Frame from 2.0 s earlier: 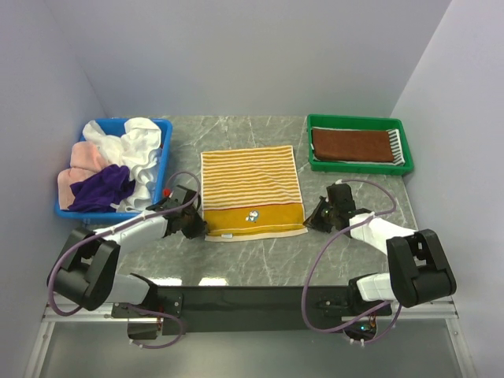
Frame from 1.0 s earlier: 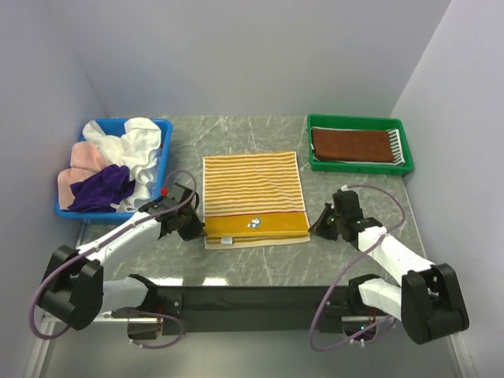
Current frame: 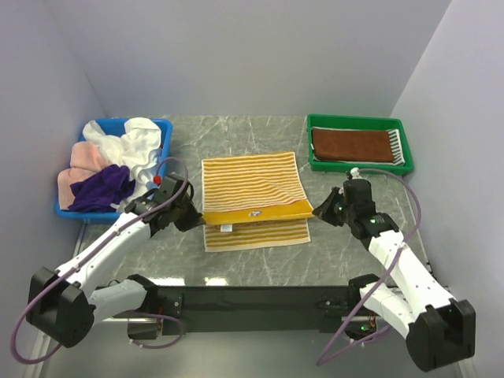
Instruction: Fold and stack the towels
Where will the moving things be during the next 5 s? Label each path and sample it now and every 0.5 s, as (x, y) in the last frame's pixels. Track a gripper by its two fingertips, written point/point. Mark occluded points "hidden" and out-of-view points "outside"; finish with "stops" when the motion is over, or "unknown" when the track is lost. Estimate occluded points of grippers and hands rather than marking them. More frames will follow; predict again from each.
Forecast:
yellow striped towel: (254, 198) (255, 206) (255, 207) (255, 206) (254, 213) (254, 213) (253, 212) (251, 212) (250, 213) (251, 217) (249, 222)
robot's left gripper: (203, 222)/(203, 222) (206, 247)/(206, 247) (206, 251)/(206, 251) (205, 242)/(205, 242) (206, 260)/(207, 259) (195, 248)/(215, 238) (210, 183)/(215, 180) (205, 187)/(212, 183) (200, 187)/(217, 178) (207, 229)/(223, 224) (199, 199)/(219, 190)
robot's right gripper: (314, 212)/(314, 212) (313, 242)/(313, 242) (312, 242)/(312, 242) (315, 237)/(315, 237) (315, 246)/(316, 247) (309, 216)/(321, 222) (286, 168)/(293, 171) (287, 166)/(292, 169) (262, 191)/(271, 190) (281, 254)/(289, 251) (283, 198)/(293, 199)

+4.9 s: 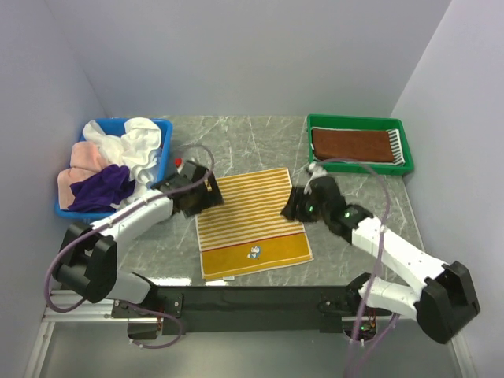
robot's left gripper: (200, 211)/(222, 202) (201, 177)/(204, 175) (202, 186)/(205, 184) (187, 167)/(210, 161) (175, 162)/(201, 161) (172, 169)/(198, 168) (173, 169)/(199, 168) (174, 171)/(200, 170) (181, 172)/(203, 171) (186, 186)/(201, 185) (190, 182)/(201, 182)
robot's right gripper: (281, 213)/(292, 214) (275, 160)/(277, 160) (285, 173)/(287, 173) (291, 157)/(299, 156) (285, 161)/(295, 153) (281, 175)/(286, 170) (281, 172)/(287, 166) (281, 172)/(283, 170) (282, 172)/(282, 172) stops

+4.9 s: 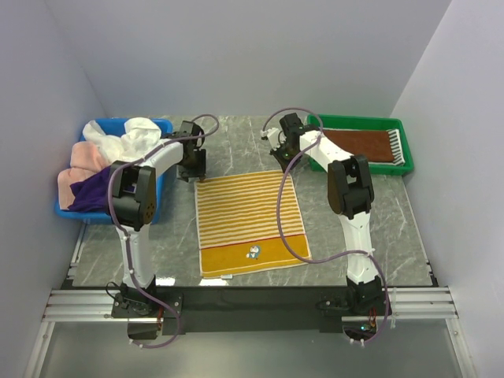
yellow striped towel: (249, 222) (249, 222) (249, 222) (248, 215) (246, 195) (246, 194) (246, 202) (246, 209) (247, 213) stops
robot's left gripper: (189, 181)/(202, 181) (191, 184)/(200, 183) (198, 183)/(198, 183) (197, 179)/(197, 179) (196, 153)/(196, 153) (193, 149)/(193, 149) (192, 164)/(192, 164) (191, 183)/(191, 183) (191, 194)/(191, 194) (191, 205)/(191, 205) (191, 211)/(191, 211)
robot's right gripper: (285, 173)/(285, 173) (286, 173)/(286, 173) (287, 174)/(287, 174) (287, 169)/(287, 169) (288, 148)/(288, 148) (292, 148)/(292, 148) (296, 167)/(296, 167) (299, 181)/(299, 181) (303, 191)/(303, 191) (303, 200)/(303, 200) (302, 209)/(302, 209)

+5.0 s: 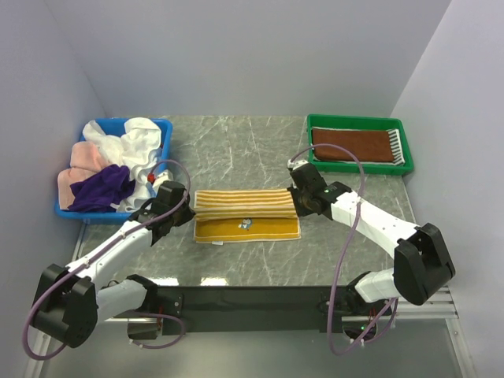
robot's left gripper: (191, 211)/(191, 211) (193, 216)/(194, 215) (181, 222)/(191, 215) (178, 213)/(196, 200) (209, 227)/(214, 225) (196, 231)/(210, 224) (194, 235)/(203, 230) (191, 237)/(201, 232) (193, 234)/(196, 233) (194, 233)/(195, 233) (191, 228)/(191, 228)
robot's right gripper: (302, 209)/(302, 209) (303, 216)/(303, 216) (306, 223)/(310, 221) (295, 207)/(307, 203) (289, 231)/(298, 232) (299, 221)/(308, 224) (298, 229)/(307, 232) (296, 232)/(304, 235) (301, 233)/(301, 233) stops

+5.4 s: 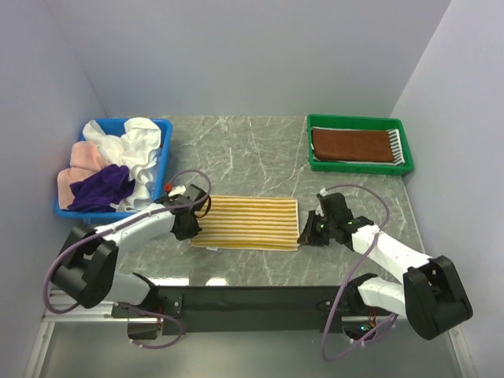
yellow striped towel: (246, 223) (249, 223) (249, 221) (247, 217) (248, 218) (248, 218) (247, 217) (246, 216) (249, 216) (255, 207) (274, 171)
robot's left gripper: (189, 236)/(190, 235) (181, 227)/(204, 219) (203, 229)/(219, 225) (210, 209)/(236, 209) (280, 226)/(301, 242) (284, 233)/(298, 247) (287, 238)/(288, 239) (287, 233)/(288, 233) (289, 229)/(290, 230) (282, 217)/(302, 227) (225, 186)/(250, 187)
robot's right gripper: (298, 241)/(298, 241) (293, 226)/(300, 227) (295, 240)/(301, 242) (305, 206)/(323, 211) (329, 209)/(350, 222) (330, 217)/(351, 230) (316, 215)/(335, 228) (291, 211)/(303, 225) (280, 209)/(287, 221) (283, 201)/(283, 201) (296, 146)/(296, 146)

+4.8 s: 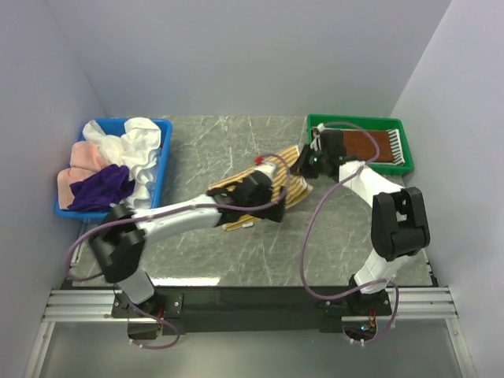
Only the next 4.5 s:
yellow striped towel: (261, 188) (298, 140) (318, 134) (337, 128) (344, 127) (349, 127) (355, 131) (358, 139) (361, 142) (363, 143)
robot's left gripper: (260, 206)/(284, 213) (184, 177)/(211, 174) (182, 190)/(208, 186) (182, 193)/(208, 190) (183, 195)/(208, 192) stops
robot's right gripper: (288, 172)/(288, 172) (316, 121)/(316, 121) (353, 112)/(353, 112) (369, 109)/(369, 109) (374, 109)/(374, 109) (378, 108)/(378, 108) (380, 111)/(380, 111) (378, 138)/(378, 138) (387, 143)/(402, 142) (382, 125)/(398, 127)

